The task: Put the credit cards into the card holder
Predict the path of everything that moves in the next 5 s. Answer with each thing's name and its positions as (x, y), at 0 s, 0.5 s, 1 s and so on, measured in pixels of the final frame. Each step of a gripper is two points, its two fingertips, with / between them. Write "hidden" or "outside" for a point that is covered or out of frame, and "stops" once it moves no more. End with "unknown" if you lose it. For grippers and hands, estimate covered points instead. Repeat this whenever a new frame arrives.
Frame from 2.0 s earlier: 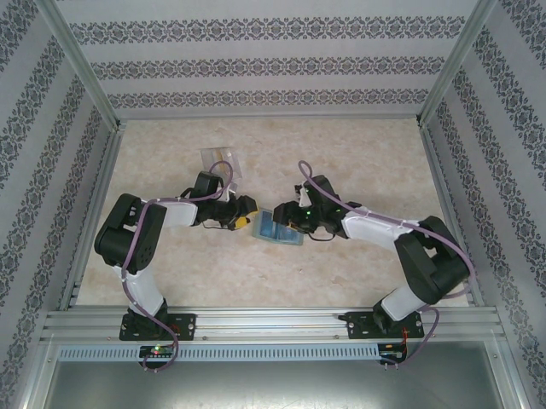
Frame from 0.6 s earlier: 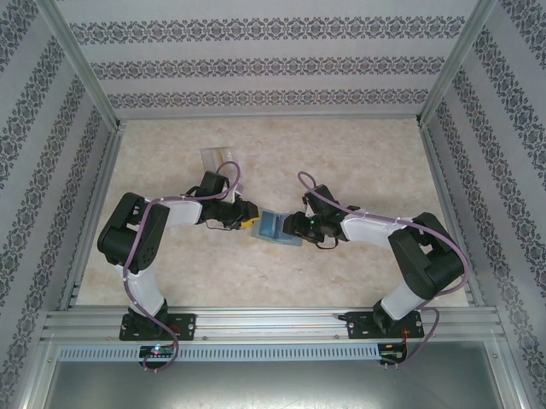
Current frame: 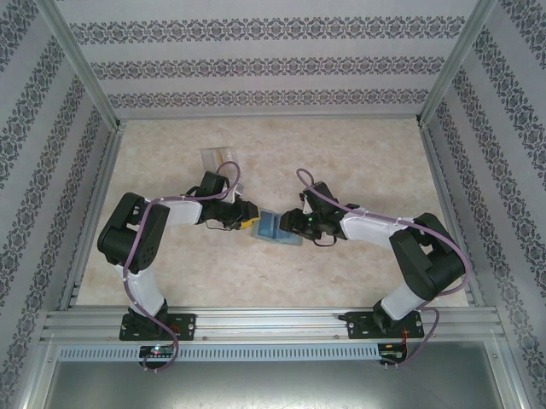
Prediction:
robot's right gripper: (282, 226)/(294, 231) (271, 220)/(283, 224) (259, 219)/(271, 222) (279, 218)/(291, 222) (283, 225)/(296, 229) (284, 229)/(297, 233) (284, 229)/(296, 233) (285, 229)/(296, 233) (286, 230)/(296, 233) (286, 230)/(296, 233) (281, 227)/(292, 231)

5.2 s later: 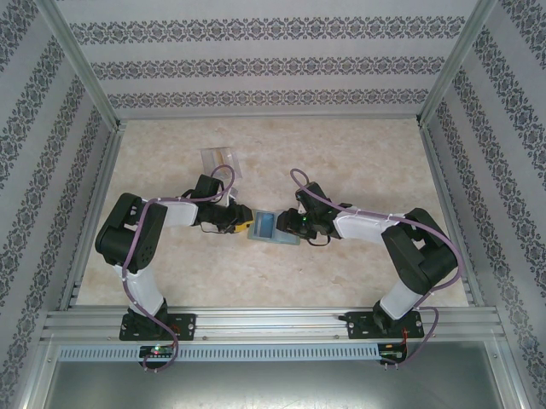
robot's left gripper: (250, 225)/(255, 221) (249, 225)/(255, 221) (250, 225)/(255, 221) (250, 225)/(255, 221) (250, 225)/(255, 221) (250, 225)/(255, 221) (250, 225)/(255, 221) (233, 215)/(243, 206) (210, 211)/(222, 201) (201, 172)/(215, 163) (197, 164)/(204, 160)
robot's right gripper: (279, 226)/(290, 230) (272, 222)/(283, 227) (280, 221)/(292, 225) (284, 228)/(297, 233) (284, 228)/(294, 232) (281, 226)/(292, 231) (275, 223)/(287, 228) (256, 217)/(268, 221) (261, 213)/(273, 217) (299, 196)/(314, 198) (307, 202)/(323, 203)

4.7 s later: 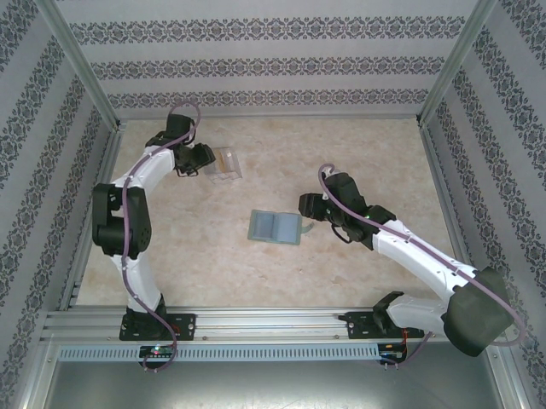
clear plastic card stand: (221, 164) (221, 164) (236, 168) (282, 185) (299, 190) (302, 188) (302, 187) (308, 186) (315, 184) stops
blue credit card with white lettering: (221, 159) (221, 159) (235, 164) (282, 182) (299, 186) (302, 185) hidden (310, 182) stops
robot's left gripper: (200, 166)/(210, 160) (203, 163)/(204, 163) (219, 166)/(220, 166) (271, 185)/(272, 185) (280, 182)/(282, 181) (260, 179)/(271, 171) (208, 186)/(222, 175) (204, 191)/(219, 180) (205, 194)/(220, 182) (212, 198)/(227, 187) (231, 201)/(245, 191)
robot's right gripper: (303, 201)/(319, 202) (307, 202)/(323, 202) (307, 199)/(323, 200) (318, 193)/(334, 196) (308, 191)/(325, 194) (290, 181)/(310, 181) (293, 185)/(313, 182) (306, 179)/(321, 176) (313, 177)/(318, 175) (314, 172)/(315, 172) (317, 170)/(317, 170)

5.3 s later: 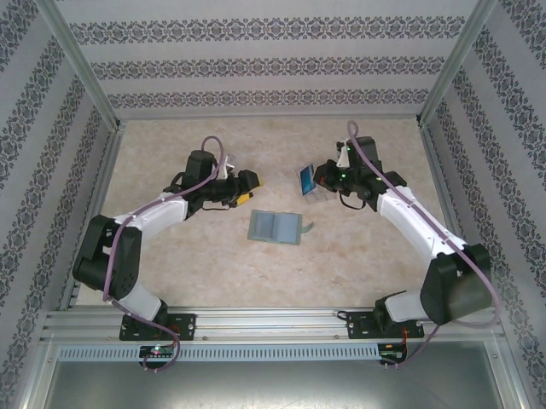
blue credit card with white lettering: (307, 180) (292, 171) (288, 170) (291, 174) (281, 191) (292, 196) (299, 197) (304, 195) (311, 184) (315, 171) (314, 170)
robot's left gripper: (253, 194)/(263, 185) (276, 179)/(280, 171) (281, 169)/(282, 167) (284, 169)/(284, 168) (276, 186)/(276, 186) (288, 199)/(288, 199) (290, 198)/(290, 198) (283, 179)/(295, 208) (275, 176)/(296, 184) (304, 176)/(311, 167) (313, 164)/(313, 164)
robot's right gripper: (315, 176)/(315, 176) (302, 170)/(302, 170) (297, 167)/(297, 168) (298, 166)/(304, 178) (316, 182)/(321, 204) (313, 185)/(314, 206) (299, 196)/(299, 196) (301, 195)/(301, 196) (322, 176)/(322, 177) (326, 163)/(327, 163) (324, 159)/(327, 168)

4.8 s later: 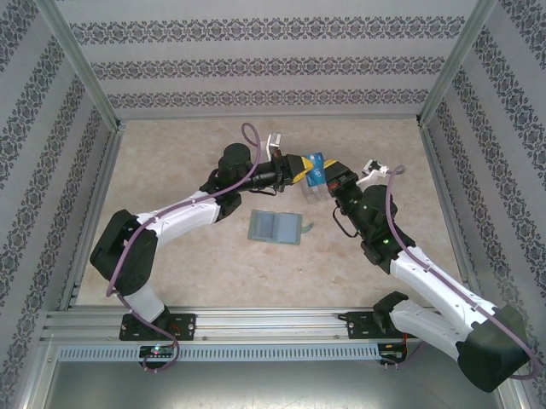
blue credit card with white lettering: (315, 170) (313, 171) (307, 179) (302, 187) (296, 195) (282, 222) (280, 222) (278, 223) (273, 226) (270, 226) (267, 225)
robot's left gripper: (312, 166)/(312, 165) (310, 167)/(310, 167) (309, 179)/(309, 179) (306, 179)/(306, 179) (293, 183)/(300, 178) (240, 212)/(255, 205) (237, 226)/(253, 221) stops
robot's right gripper: (326, 163)/(326, 163) (331, 161)/(339, 172) (314, 176)/(316, 179) (312, 181)/(313, 184) (302, 194)/(303, 194) (286, 221)/(287, 221) (286, 226)/(286, 227) (282, 222)/(282, 223) (276, 223)/(276, 223) (278, 227)/(278, 227) (275, 223)/(275, 223)

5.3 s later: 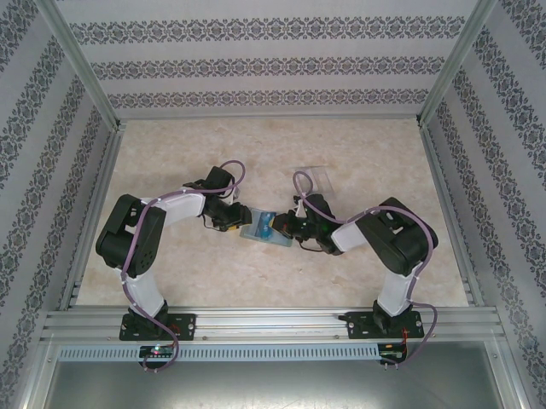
robot's right gripper: (271, 224)/(271, 225) (265, 221)/(267, 223) (268, 219)/(273, 223) (274, 221)/(277, 224) (275, 223)/(275, 223) (265, 223)/(266, 223) (269, 224)/(273, 227) (273, 226)/(276, 228) (270, 226)/(272, 227) (277, 223)/(284, 226) (287, 237)/(296, 240)

